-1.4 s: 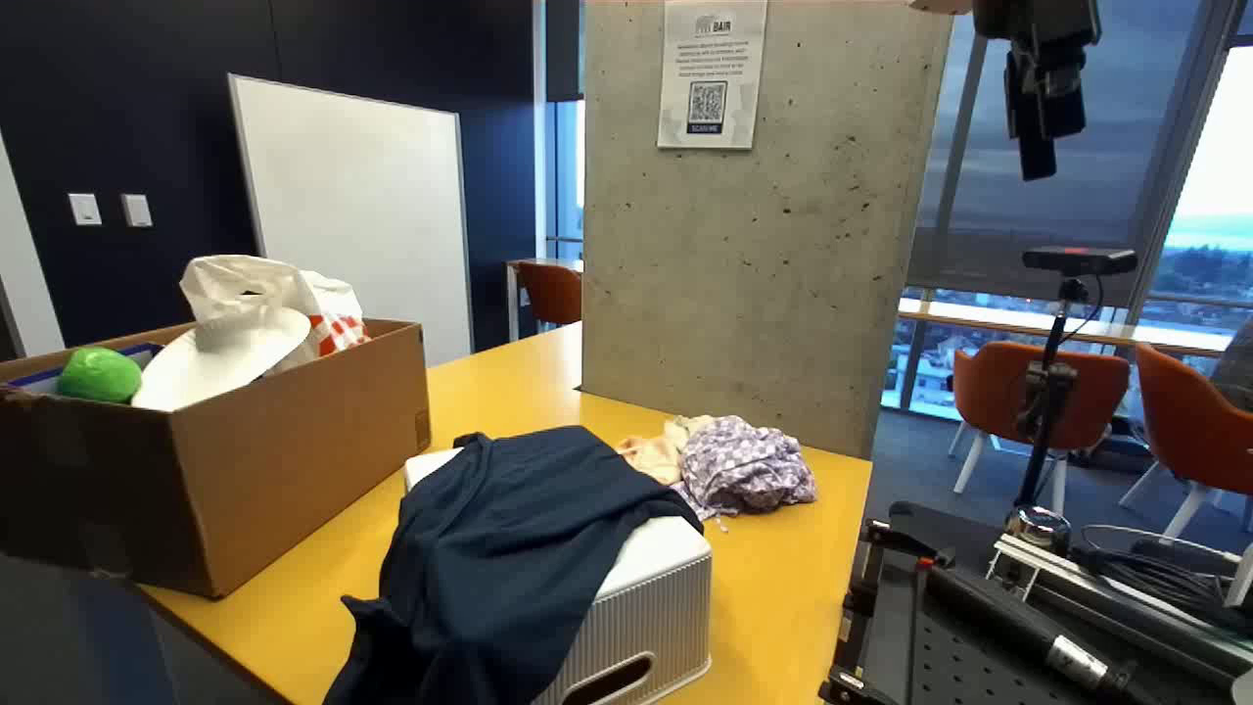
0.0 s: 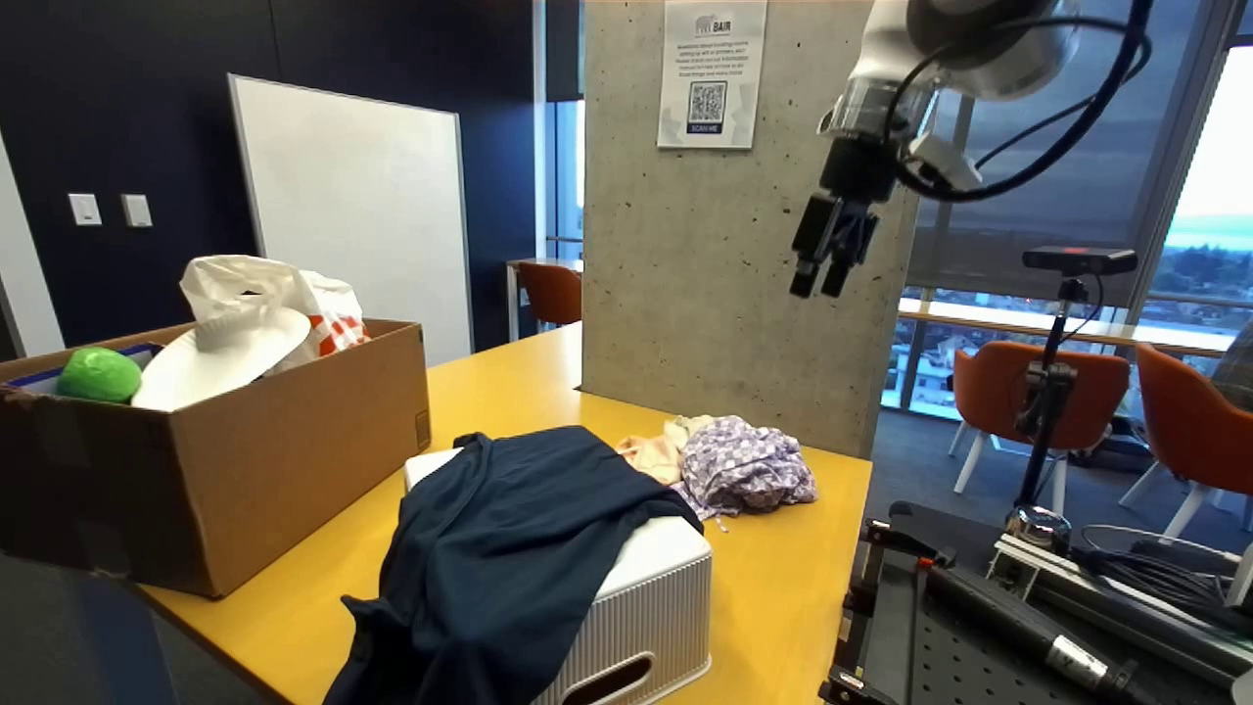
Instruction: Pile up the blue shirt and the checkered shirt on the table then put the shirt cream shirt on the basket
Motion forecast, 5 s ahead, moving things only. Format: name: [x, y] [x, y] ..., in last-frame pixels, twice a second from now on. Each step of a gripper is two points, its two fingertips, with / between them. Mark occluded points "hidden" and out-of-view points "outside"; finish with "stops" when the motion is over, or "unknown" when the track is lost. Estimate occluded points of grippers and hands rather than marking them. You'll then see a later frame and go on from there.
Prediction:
navy blue shirt: [499, 564] [499, 564] [499, 564] [499, 564] [499, 564] [498, 568] [513, 574] [547, 558] [666, 472] [730, 434] [708, 446]
gripper: [828, 295]/[800, 297] [786, 391]/[757, 406] [719, 440]/[689, 462] [654, 453]/[622, 477] [645, 484]/[617, 506] [638, 487]/[627, 495] [667, 498]/[664, 500] [680, 377]/[676, 378] [754, 274]/[750, 274] [752, 242]/[747, 242] [622, 286]/[617, 285]

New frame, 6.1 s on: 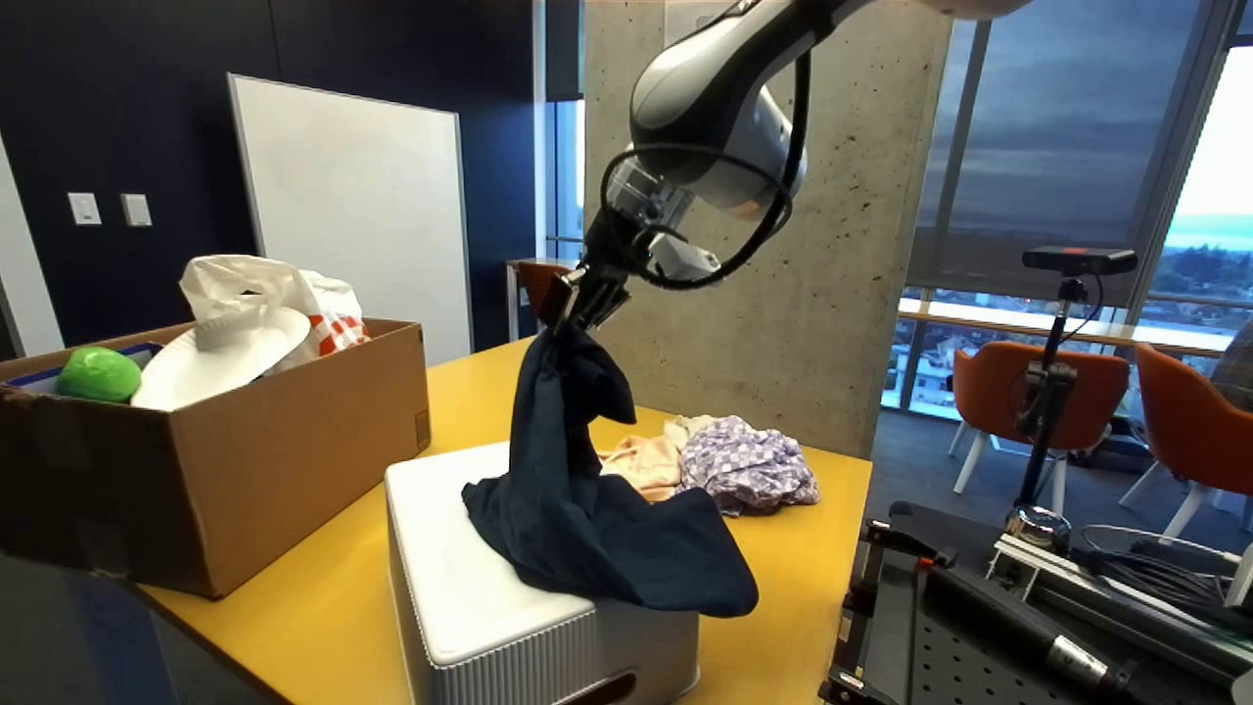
navy blue shirt: [597, 499] [601, 511] [604, 523] [607, 532] [606, 531] [605, 532] [599, 526] [587, 477] [602, 424] [669, 427] [721, 440]
gripper: [560, 350]/[555, 351] [557, 451]/[553, 453] [587, 485]/[581, 488] [578, 420]/[554, 431] [609, 433]/[577, 456] [604, 493]/[573, 526] [594, 502]/[576, 522] [581, 456]/[574, 461] [597, 334]/[590, 336] [684, 309]/[677, 312] [723, 418]/[718, 421]

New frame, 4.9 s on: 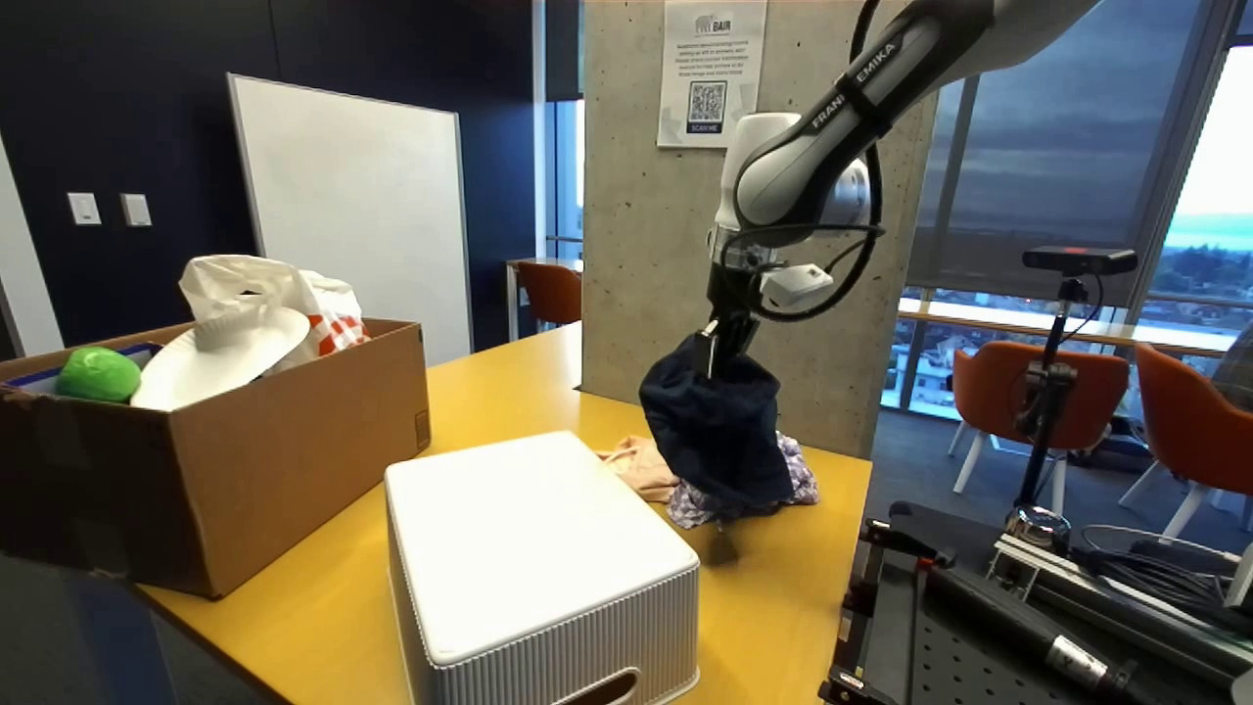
navy blue shirt: [718, 429] [727, 471] [735, 514] [740, 542] stops
purple checkered shirt: [744, 468] [744, 468] [744, 468] [745, 469] [746, 470] [747, 471] [751, 473] [746, 466] [715, 432] [703, 431] [709, 467]
gripper: [719, 384]/[713, 387] [738, 489]/[733, 494] [729, 503]/[718, 512] [721, 421]/[693, 436] [750, 404]/[720, 416] [755, 442]/[724, 456] [758, 468]/[734, 481] [741, 454]/[734, 457] [710, 394]/[704, 395] [684, 371]/[678, 372] [723, 439]/[717, 441]

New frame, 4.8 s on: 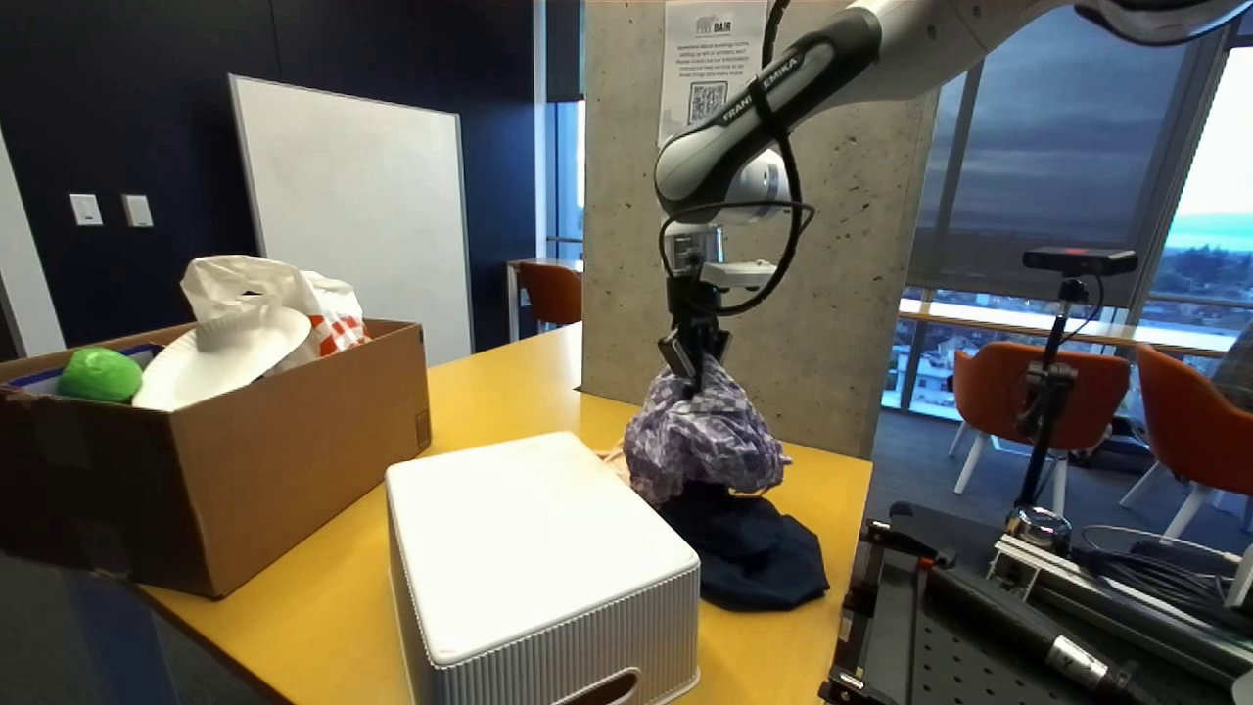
purple checkered shirt: [701, 439] [721, 510] [719, 519] [715, 522] stops
cream knit shirt: hidden [713, 446] [713, 446] [713, 446] [713, 446] [713, 446] [713, 446] [715, 448] [716, 447] [698, 431] [660, 392]
gripper: [704, 401]/[698, 403] [728, 483]/[722, 487] [714, 520]/[709, 524] [700, 489]/[680, 504] [697, 426]/[664, 444] [715, 388]/[682, 401] [717, 424]/[686, 440] [722, 438]/[692, 455] [719, 447]/[702, 457] [703, 439]/[700, 441] [664, 384]/[660, 386]

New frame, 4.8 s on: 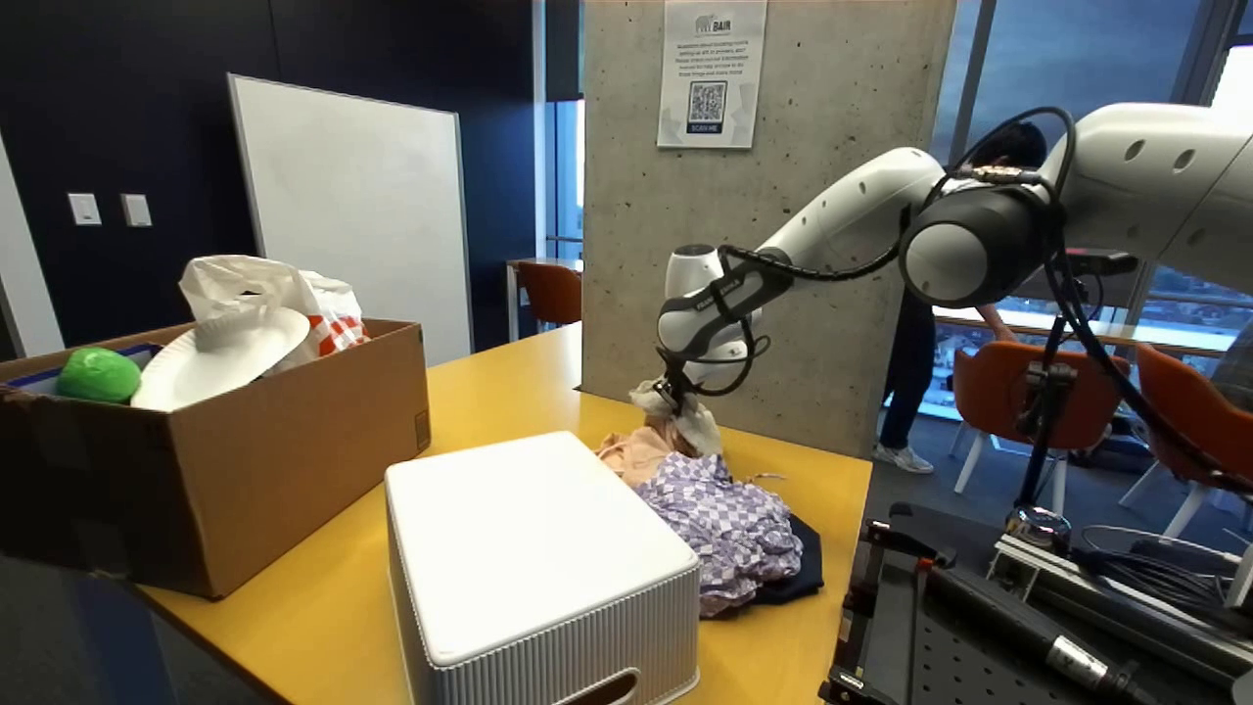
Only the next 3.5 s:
cream knit shirt: [677, 413] [633, 362] [592, 333] [568, 324] [574, 389] [577, 448] [562, 448] [560, 453]
peach garment: [640, 458] [628, 425] [591, 401] [586, 406] [592, 466] [586, 507] stops
gripper: [682, 411]/[678, 413] [640, 355]/[635, 357] [602, 331]/[597, 332] [579, 321]/[574, 323] [591, 392]/[587, 396] [587, 450]/[583, 454] [576, 429]/[556, 446] [605, 364]/[565, 385]

